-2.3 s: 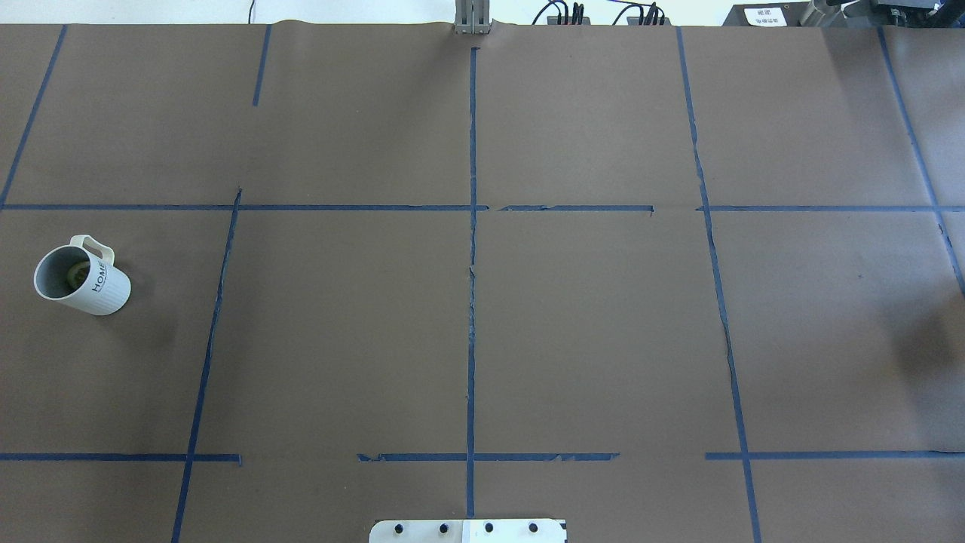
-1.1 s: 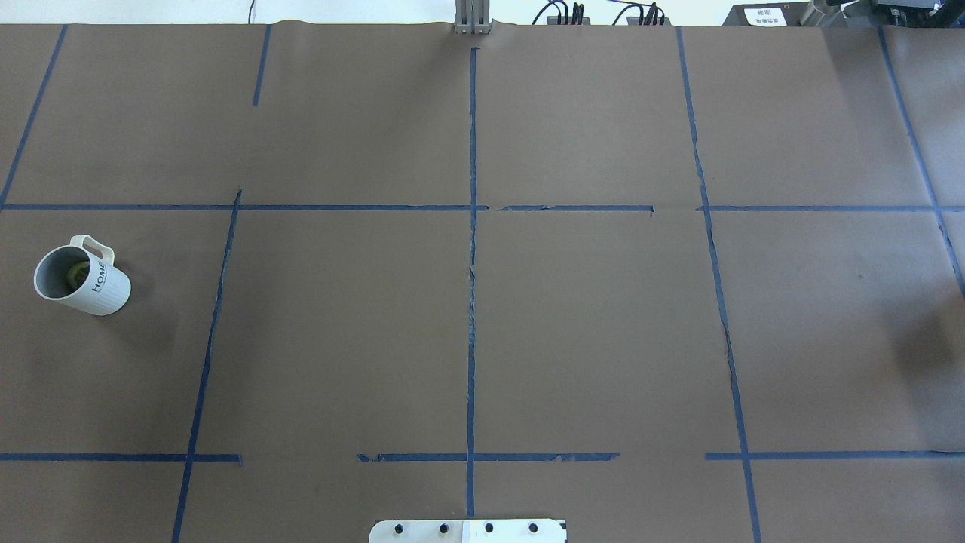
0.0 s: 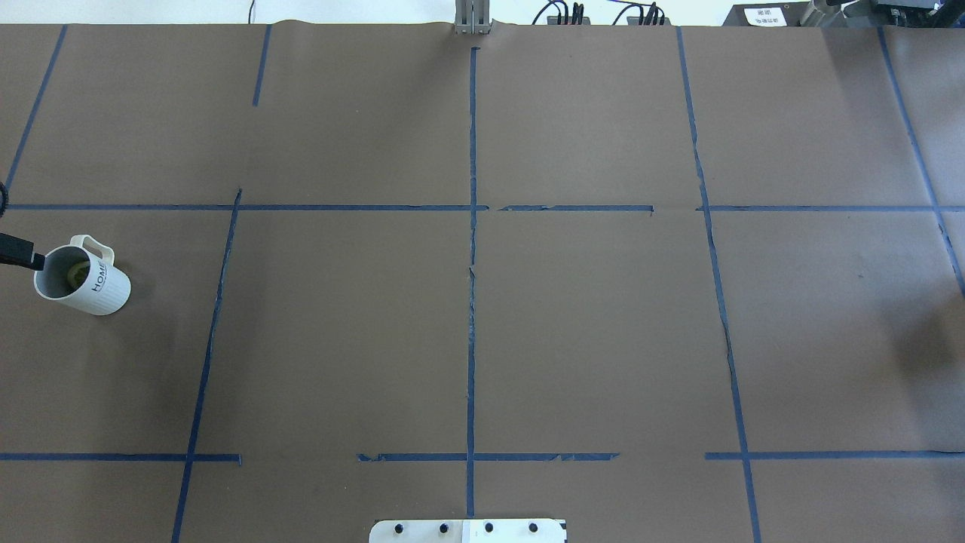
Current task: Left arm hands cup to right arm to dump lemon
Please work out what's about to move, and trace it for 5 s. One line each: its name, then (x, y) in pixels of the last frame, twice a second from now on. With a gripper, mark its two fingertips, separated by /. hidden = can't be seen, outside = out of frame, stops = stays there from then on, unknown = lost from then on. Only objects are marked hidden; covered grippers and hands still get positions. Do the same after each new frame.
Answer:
white mug: (84, 279) (84, 279) (86, 277) (88, 272) (119, 238) (185, 204) (268, 190) (333, 184) (379, 188) (425, 191) (451, 199)
yellow lemon: (81, 276) (81, 276) (83, 274) (84, 269) (115, 235) (179, 201) (260, 187) (324, 182) (370, 186) (416, 190) (441, 198)
robot's left gripper: outside/(39, 263) (9, 278)/(63, 276) (37, 274)/(64, 273) (52, 269)/(54, 269) (68, 243)/(71, 243) (162, 195)/(165, 195) (258, 186)/(261, 185) (319, 186)/(321, 185) (360, 190)/(362, 189) (393, 201)/(395, 199) (422, 212)/(424, 210)
robot's right gripper: outside outside outside outside outside outside (826, 182)/(856, 141) (670, 184)/(696, 139) (546, 227)/(581, 182) (485, 252)/(524, 207) (477, 247)/(518, 202)

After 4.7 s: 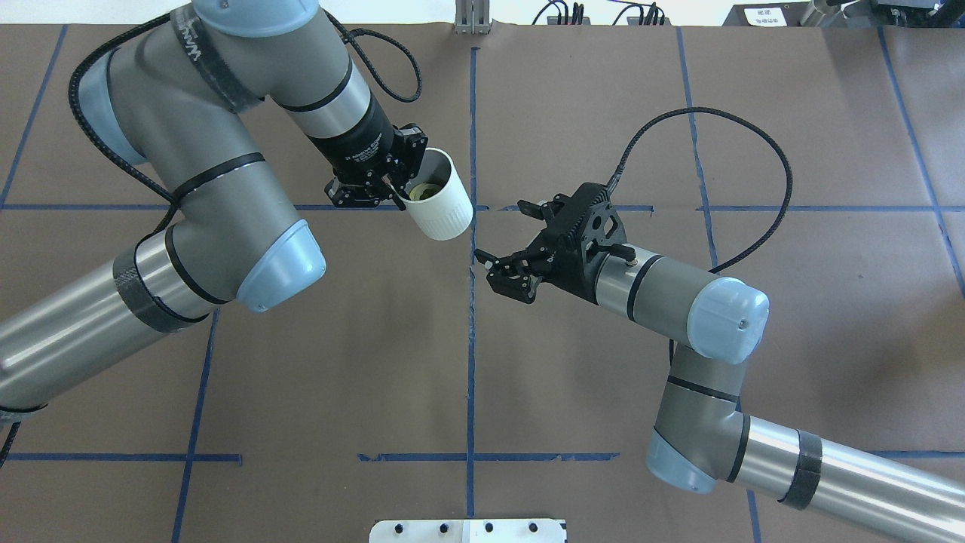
white mug: (436, 195) (459, 202) (476, 208) (488, 212) (495, 212) (498, 210) (501, 208) (516, 183) (645, 145) (780, 144) (922, 201)
yellow lemon: (427, 193) (449, 201) (466, 207) (479, 213) (487, 215) (492, 214) (496, 212) (511, 189) hidden hidden hidden
robot's left gripper: (402, 204)/(404, 202) (430, 214)/(432, 212) (443, 220)/(446, 218) (453, 227)/(455, 225) (463, 228)/(466, 226) (464, 229)/(469, 225) (412, 221)/(465, 184) (309, 226)/(369, 204) (216, 212)/(276, 213) (151, 205)/(213, 211) (145, 207)/(207, 211)
robot's right gripper: (479, 252)/(518, 207) (476, 245)/(518, 200) (474, 249)/(514, 202) (474, 250)/(515, 203) (475, 250)/(515, 203) (476, 245)/(512, 203) (482, 243)/(519, 201) (498, 221)/(536, 181) (601, 176)/(645, 150) (761, 181)/(810, 158) (895, 230)/(943, 207)

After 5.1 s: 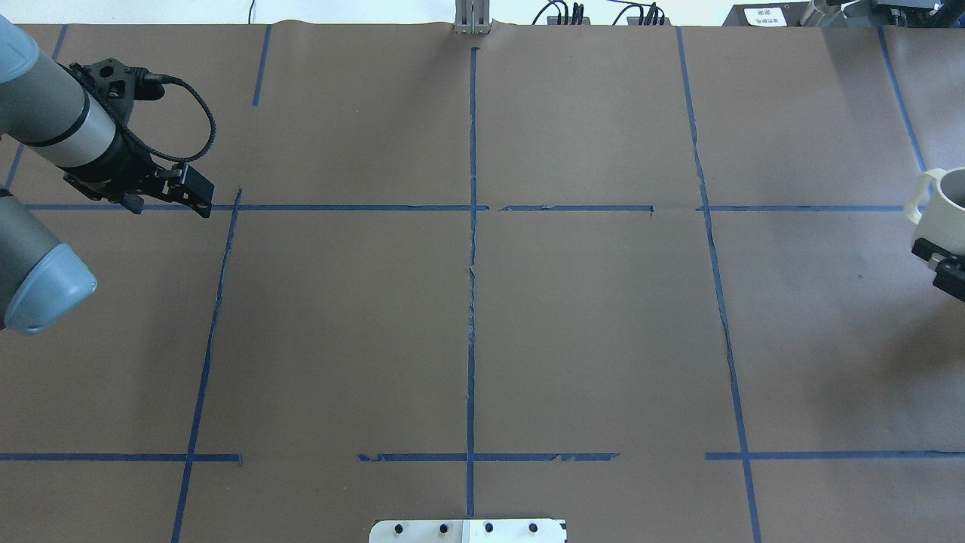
robot's right gripper: (917, 241)/(963, 218) outside outside outside outside outside outside outside outside outside outside

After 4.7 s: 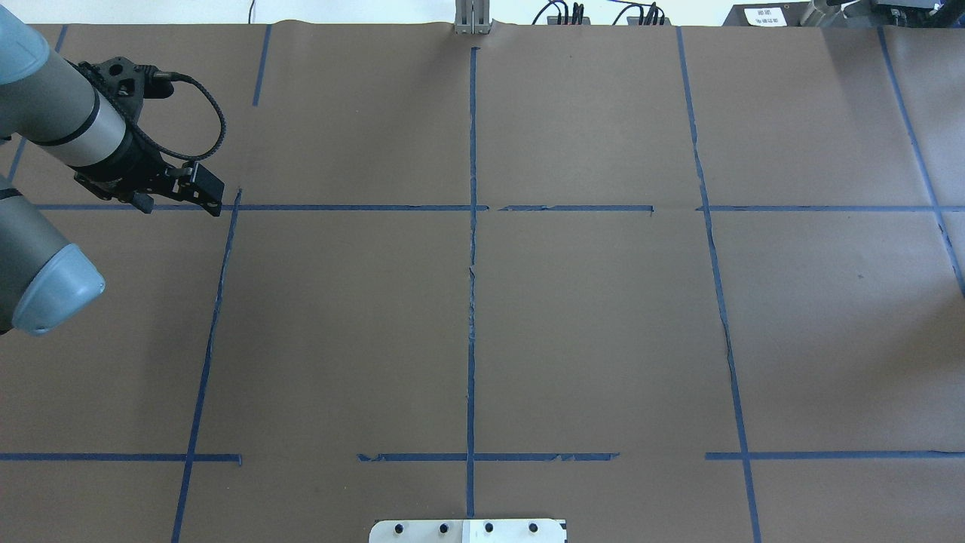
white mug: hidden hidden hidden hidden (876, 58) (713, 76) (586, 126) (528, 155) (484, 179) (472, 188) (466, 189)
robot's left gripper: (155, 208)/(217, 211) (155, 209)/(217, 211) (156, 209)/(218, 212) (166, 214)/(228, 218) (190, 219)/(252, 220) (221, 220)/(285, 214) (265, 201)/(331, 186) (304, 186)/(371, 168) (340, 173)/(406, 152) (369, 178)/(427, 156) (392, 192)/(442, 174)
robot's right gripper: outside outside outside outside (839, 85)/(875, 70) (658, 108)/(702, 90) (537, 169)/(584, 146) (494, 191)/(542, 166) (461, 212)/(510, 186) (449, 216)/(499, 190) (447, 215)/(497, 189)

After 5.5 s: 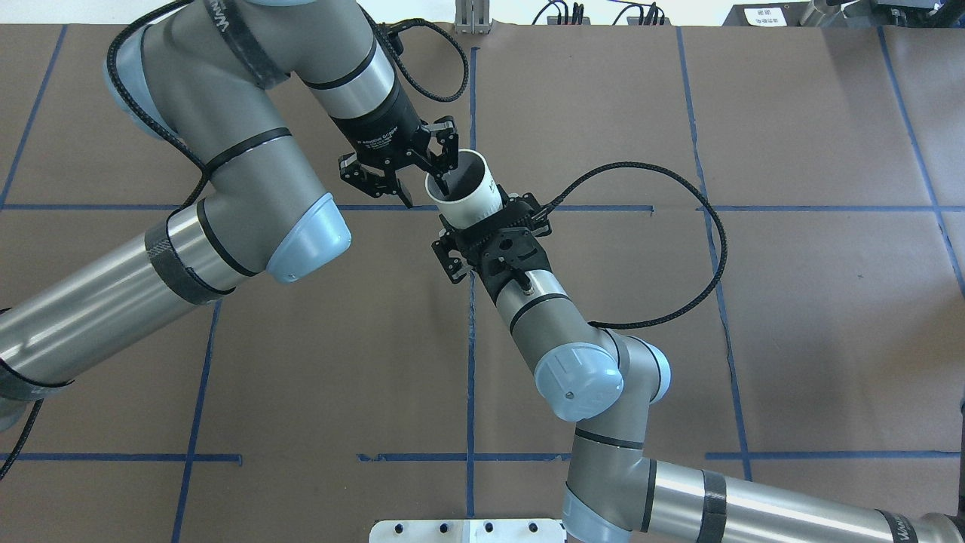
white mug: (464, 190) (465, 192) (465, 195) (464, 198) (462, 203) (452, 197) (422, 164) (363, 118) (267, 115) (182, 134) (123, 181)
robot's left gripper: (410, 202)/(445, 190) (421, 210)/(444, 202) (430, 209)/(441, 205) (430, 209)/(438, 206) (431, 208)/(433, 208) (424, 204)/(426, 203) (391, 160)/(393, 159) (336, 118)/(338, 117) (227, 107)/(230, 106) (137, 131)/(139, 131) (55, 181)/(58, 181)
robot's right gripper: (446, 216)/(495, 190) (446, 219)/(496, 193) (446, 222)/(495, 195) (443, 224)/(492, 197) (435, 234)/(491, 204) (437, 238)/(492, 208) (437, 237)/(491, 208) (453, 243)/(508, 214) (456, 226)/(511, 195) (511, 167)/(563, 137) (640, 111)/(693, 93)

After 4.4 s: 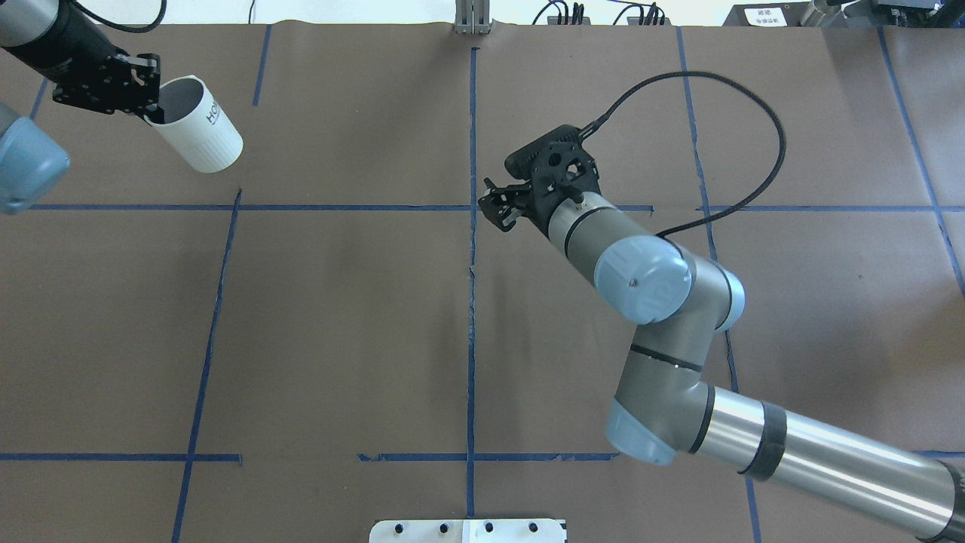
white mug: (195, 124) (136, 170) (77, 217) (73, 250) (79, 256) stops
robot's left gripper: (156, 122)/(159, 121) (72, 170)/(75, 170) (21, 214)/(24, 214) (38, 246)/(41, 246) (46, 251)/(49, 251) (35, 257)/(56, 258) outside outside outside outside outside
robot's right gripper: (493, 181)/(545, 151) (605, 125)/(657, 103) (752, 95)/(803, 80) (862, 134)/(907, 115) (911, 164)/(957, 148) (920, 180)/outside outside outside outside outside outside

